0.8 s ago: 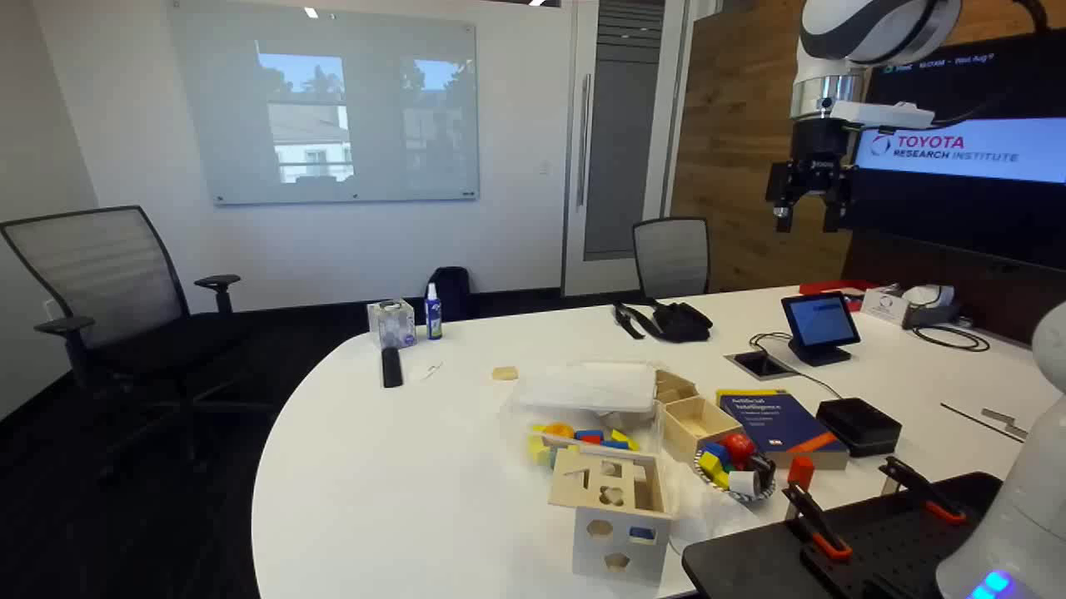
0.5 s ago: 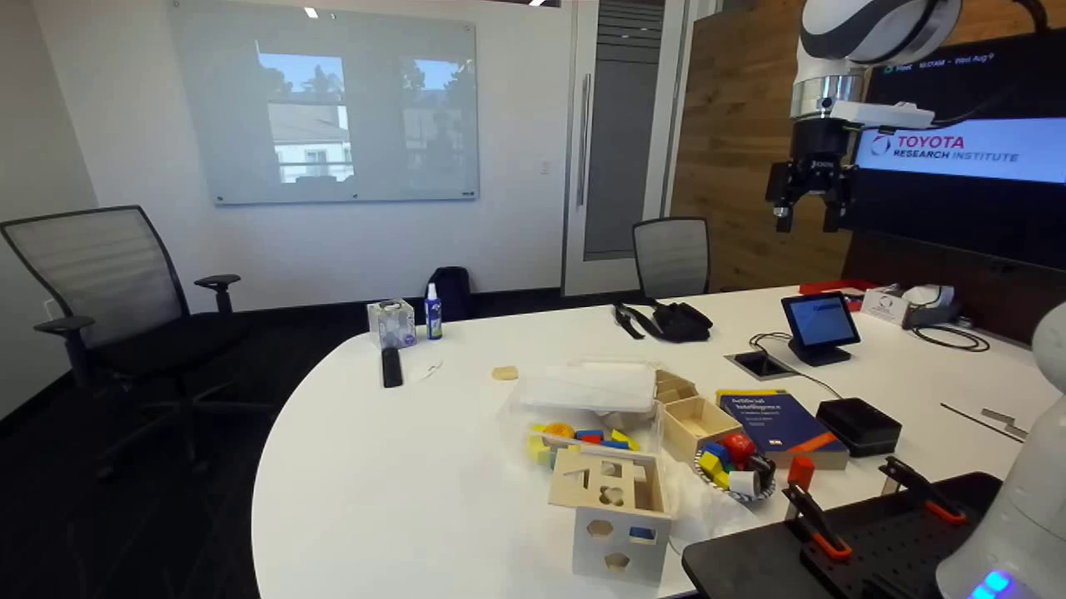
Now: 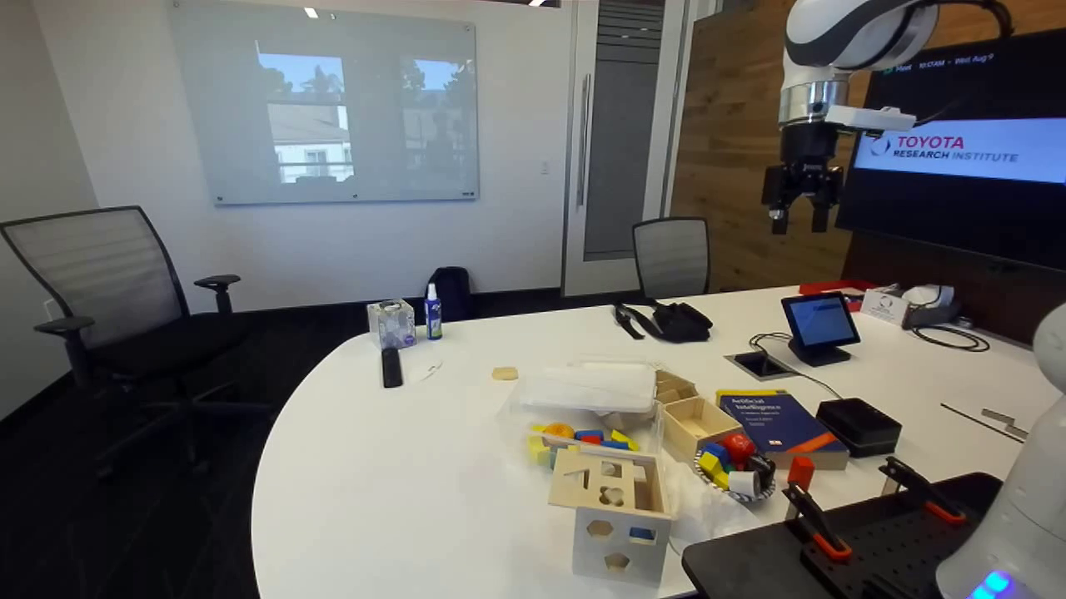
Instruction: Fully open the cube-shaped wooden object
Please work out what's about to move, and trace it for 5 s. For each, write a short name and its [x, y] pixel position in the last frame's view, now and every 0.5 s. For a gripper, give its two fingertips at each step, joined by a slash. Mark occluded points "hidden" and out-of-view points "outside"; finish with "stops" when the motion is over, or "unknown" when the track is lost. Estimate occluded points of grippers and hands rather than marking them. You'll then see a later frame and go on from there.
gripper: [814, 232]/[778, 234] [749, 248]/[731, 252] [700, 271]/[697, 281] [654, 308]/[656, 323] [645, 325]/[648, 342] [646, 328]/[649, 346] [626, 362]/[633, 384] [611, 405]/[619, 431] [616, 439]/[622, 467] [622, 464]/[626, 493] [623, 469]/[627, 498]

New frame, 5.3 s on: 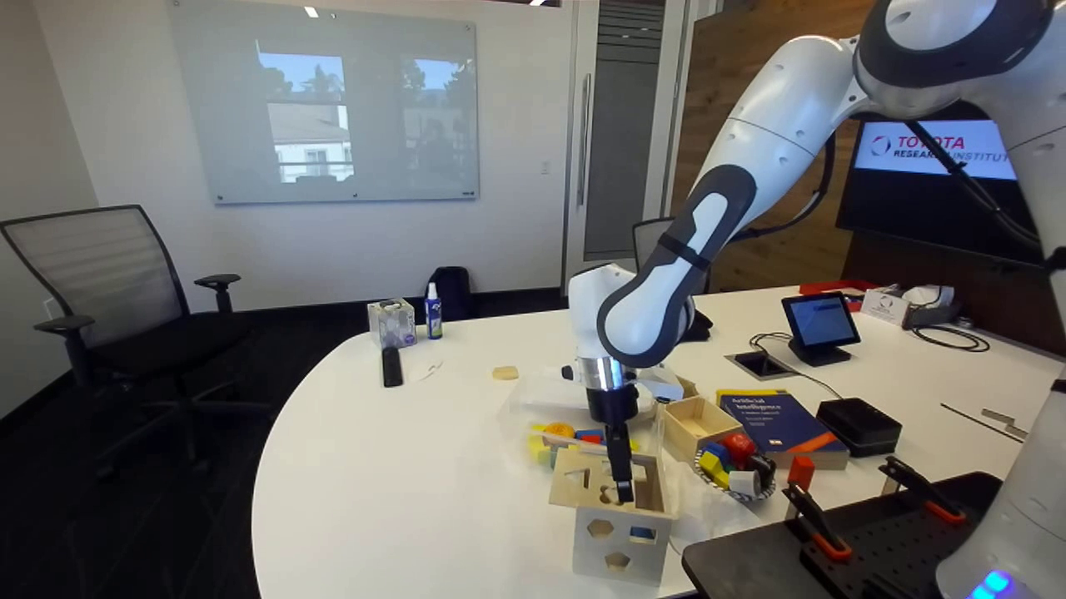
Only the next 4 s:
wooden shape-sorter cube: [620, 516] [620, 516] [613, 517] [605, 519] [601, 515] stops
wooden lid with shape cutouts: [595, 481] [595, 481] [584, 479] [572, 478] [565, 471] stops
gripper: [621, 470]/[625, 498] [608, 473]/[613, 503] [593, 473]/[600, 504] [586, 469]/[594, 502] [581, 466]/[588, 499] [575, 459]/[583, 493] [571, 460]/[581, 495] [584, 451]/[596, 481] [578, 414]/[591, 441]

